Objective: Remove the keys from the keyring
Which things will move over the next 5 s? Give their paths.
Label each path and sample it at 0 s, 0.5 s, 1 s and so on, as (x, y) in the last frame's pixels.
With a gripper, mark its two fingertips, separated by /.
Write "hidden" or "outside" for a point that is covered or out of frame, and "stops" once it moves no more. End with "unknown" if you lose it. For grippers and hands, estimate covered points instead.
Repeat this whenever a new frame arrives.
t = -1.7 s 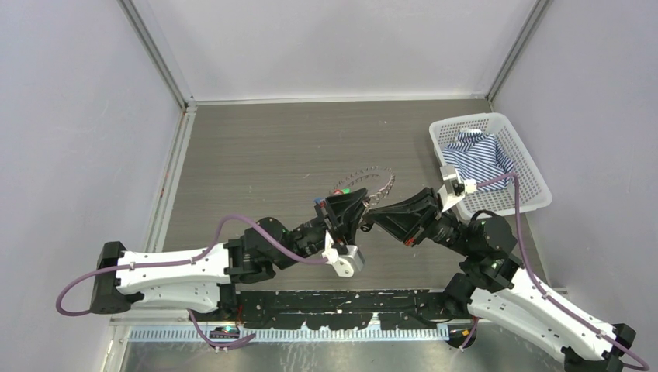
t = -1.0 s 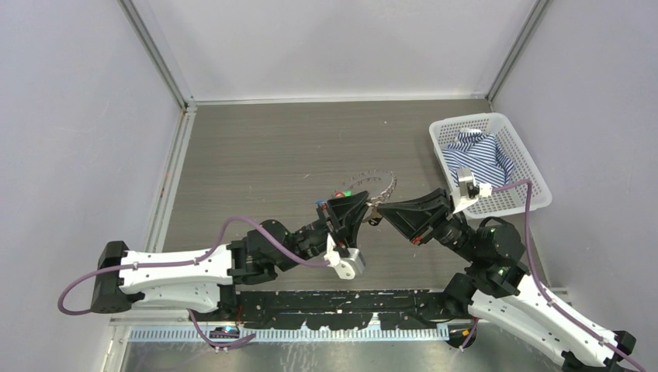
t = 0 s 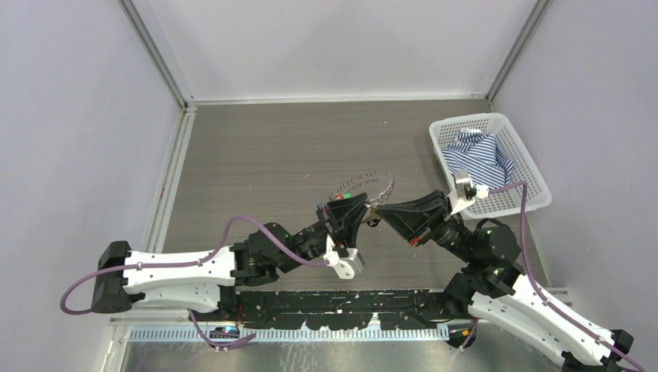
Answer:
large metal keyring with coloured tags: (363, 190) (364, 194) (364, 200) (363, 207) (363, 211) (365, 212) (361, 214) (353, 222) stops
black-headed key: (373, 219) (375, 217) (374, 220) (372, 223) (371, 227) (371, 231) (372, 233) (380, 232) stops
robot's left gripper: (368, 196)/(369, 199) (368, 199)/(370, 203) (369, 202)/(371, 206) (367, 206)/(369, 211) (368, 209)/(369, 214) (368, 213)/(369, 217) (368, 217)/(369, 221) (369, 227)/(369, 231) (364, 222)/(364, 226) stops
robot's right gripper: (375, 207)/(375, 205) (376, 205)/(377, 203) (375, 205)/(376, 204) (370, 210)/(370, 208) (367, 216)/(367, 214) (366, 219)/(366, 218) (366, 221)/(367, 219) (368, 214)/(368, 213) (371, 219)/(371, 218) stops

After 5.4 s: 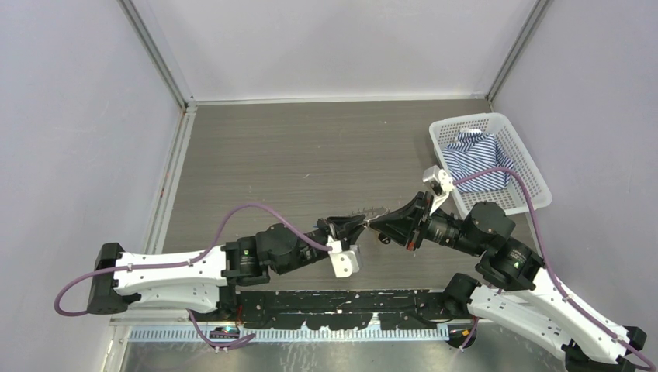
large metal keyring with coloured tags: (359, 218) (357, 217) (362, 215) (366, 214) (369, 213) (370, 211) (369, 209) stops
black-headed key: (382, 236) (374, 224) (372, 224) (370, 223) (370, 223) (370, 223) (369, 222) (370, 221) (372, 220) (373, 222) (372, 226)
robot's left gripper: (366, 219)/(367, 223) (364, 218)/(365, 222) (365, 214)/(366, 218) (368, 212)/(370, 216) stops

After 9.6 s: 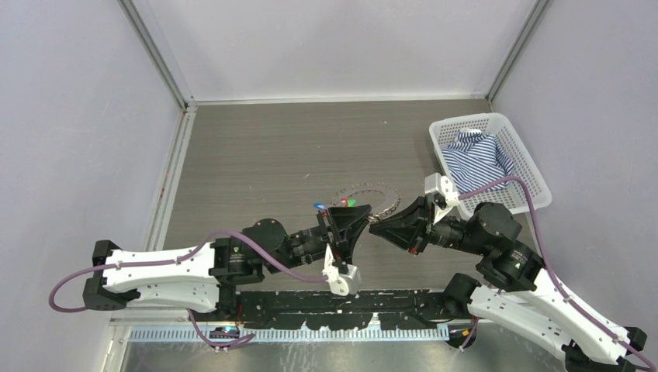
robot's left gripper: (372, 210)/(373, 214) (377, 200)/(378, 204) (376, 197)/(377, 201) (376, 204)/(377, 208) (376, 205)/(377, 209) (375, 205)/(376, 209) (374, 204)/(375, 208) (374, 203)/(375, 207) (374, 203)/(375, 207) (372, 200)/(373, 204) (369, 198)/(370, 202)

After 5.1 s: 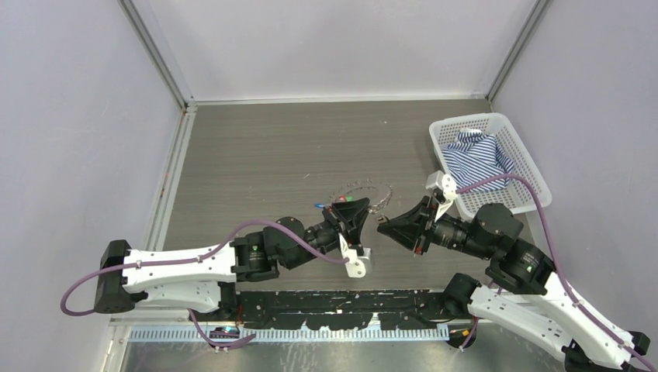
large metal keyring with coloured tags: (361, 198) (362, 209) (358, 219) (353, 230) (358, 234) (370, 243) (372, 248) (372, 249) (373, 251) stops
black-headed key: (383, 220) (383, 221) (379, 224) (374, 227) (367, 230) (357, 237) (352, 241) (352, 247) (352, 249) stops
robot's left gripper: (369, 201)/(370, 204) (367, 206)/(368, 210) (361, 224)/(362, 227) (356, 224)/(358, 228) (353, 220)/(358, 230) (348, 223)/(355, 238) (359, 233)/(361, 243) (358, 229)/(362, 245) (364, 227)/(367, 246) (370, 231)/(372, 248) (370, 235)/(372, 244)
robot's right gripper: (377, 226)/(378, 224) (377, 224)/(378, 222) (376, 236)/(377, 235) (372, 236)/(373, 235) (371, 231)/(372, 229) (371, 233)/(372, 231) (371, 236)/(372, 234) (371, 238)/(372, 237) (372, 242)/(373, 240) stops

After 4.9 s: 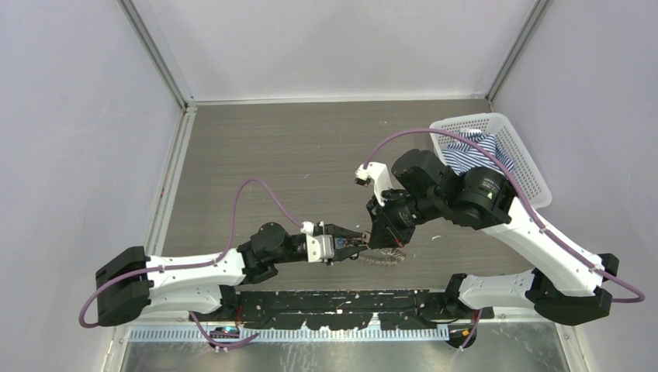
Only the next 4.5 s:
large metal keyring with coloured tags: (377, 253) (373, 247) (369, 239) (366, 237) (364, 235) (360, 234) (359, 234) stops
black-headed key: (354, 254) (355, 249) (355, 247) (349, 244) stops
robot's left gripper: (370, 236)/(372, 245) (369, 230)/(371, 240) (367, 232)/(368, 235) (363, 229)/(364, 232) (360, 223)/(361, 227) (355, 222)/(357, 225) (353, 221)/(354, 224) (354, 222)/(356, 226) (358, 221)/(359, 224) (361, 220)/(363, 225)
robot's right gripper: (371, 244)/(372, 243) (370, 248)/(371, 246) (371, 246)/(372, 244) (375, 245)/(376, 243) (373, 246)/(374, 244) (367, 245)/(368, 244) (362, 247)/(363, 245) (365, 244)/(366, 242) (361, 237)/(362, 236) (361, 236)/(362, 234)

